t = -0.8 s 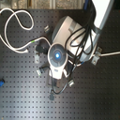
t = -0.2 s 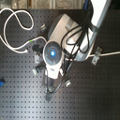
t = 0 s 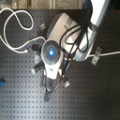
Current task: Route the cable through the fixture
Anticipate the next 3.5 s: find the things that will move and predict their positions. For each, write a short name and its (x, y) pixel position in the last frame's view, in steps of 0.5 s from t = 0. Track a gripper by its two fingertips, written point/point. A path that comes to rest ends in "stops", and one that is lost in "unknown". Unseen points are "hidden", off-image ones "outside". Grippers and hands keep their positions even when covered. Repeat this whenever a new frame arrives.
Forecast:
white cable: (40, 37) (42, 40) (43, 41) (42, 41) (42, 41) (44, 43) (45, 43) (44, 42)
robot's right gripper: (56, 57)/(56, 56) (59, 57)/(59, 56) (61, 58)/(61, 57) (60, 57)/(60, 56) (58, 58)/(59, 56) (63, 57)/(63, 56) (63, 55)/(64, 54) (63, 53)/(63, 51)

